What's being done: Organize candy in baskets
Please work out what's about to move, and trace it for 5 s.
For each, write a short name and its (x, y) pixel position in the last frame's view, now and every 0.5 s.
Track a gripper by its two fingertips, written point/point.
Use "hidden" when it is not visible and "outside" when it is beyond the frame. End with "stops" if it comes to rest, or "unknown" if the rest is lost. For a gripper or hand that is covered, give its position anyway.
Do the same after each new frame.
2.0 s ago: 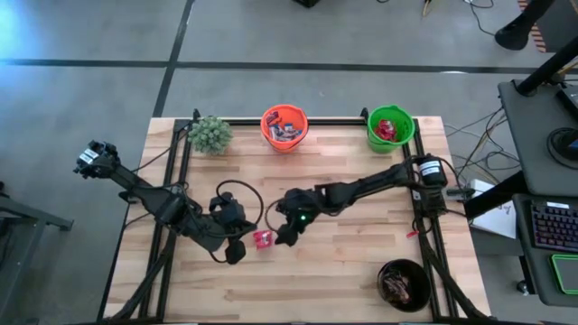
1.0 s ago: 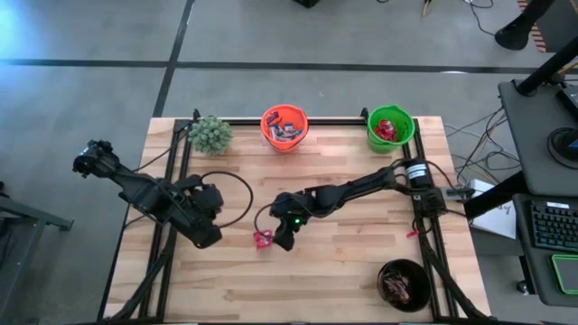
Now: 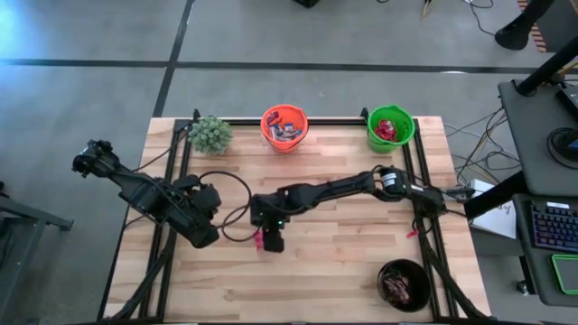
red wrapped candy: (263, 239) (263, 239) (263, 239) (263, 237) (265, 233) (270, 229) (275, 223) (282, 205) (290, 185) hidden hidden
robot's right gripper: (262, 239)/(262, 231) (263, 238)/(263, 230) (263, 240)/(263, 232) (265, 235)/(265, 233) (265, 234)/(265, 234) (270, 232)/(270, 232) (274, 226)/(274, 226) (283, 208)/(283, 208) (295, 172)/(295, 172) (317, 141)/(317, 141) (336, 129)/(336, 129)

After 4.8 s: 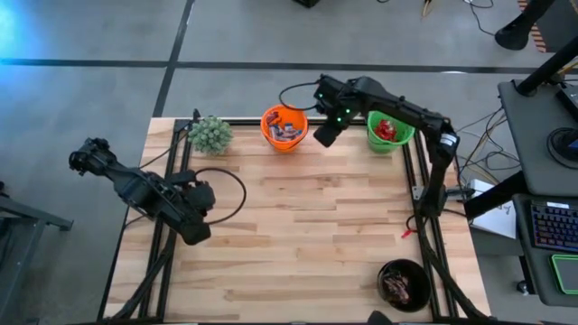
robot's left gripper: (213, 208)/(213, 208) (210, 205)/(210, 205) (208, 204)/(208, 204) (208, 204)/(208, 204) (208, 204)/(208, 204) (208, 204)/(208, 204) (201, 182)/(201, 182) (199, 172)/(199, 172) (218, 184)/(218, 184) (223, 197)/(223, 197) (221, 217)/(221, 217)
robot's right gripper: (329, 132)/(329, 132) (349, 123)/(349, 123) (368, 113)/(368, 113) (385, 118)/(386, 118) (390, 121)/(391, 121) (394, 118)/(398, 115) (379, 114)/(382, 112) (379, 108)/(381, 107) (377, 111)/(380, 110) (374, 113)/(377, 112) (371, 118)/(374, 118)

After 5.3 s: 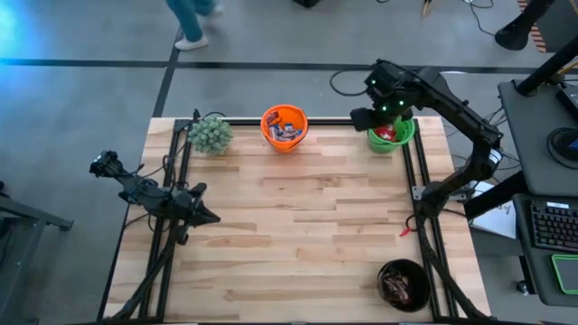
robot's left gripper: (220, 221)/(220, 221) (221, 222)/(221, 222) (221, 222)/(221, 222) (221, 222)/(221, 222) (221, 222)/(221, 222) (222, 218)/(222, 218) (224, 212)/(224, 212) (224, 212)/(224, 212) (225, 213)/(225, 213) (218, 235)/(218, 235) (213, 244)/(213, 244)
robot's right gripper: (366, 126)/(369, 126) (349, 140)/(352, 138) (366, 133)/(367, 131) (380, 124)/(380, 121) (373, 155)/(372, 152) (372, 178)/(371, 175) (367, 190)/(366, 187) (364, 190)/(363, 187) (360, 183)/(360, 181) (360, 183)/(360, 180) (360, 190)/(360, 187)

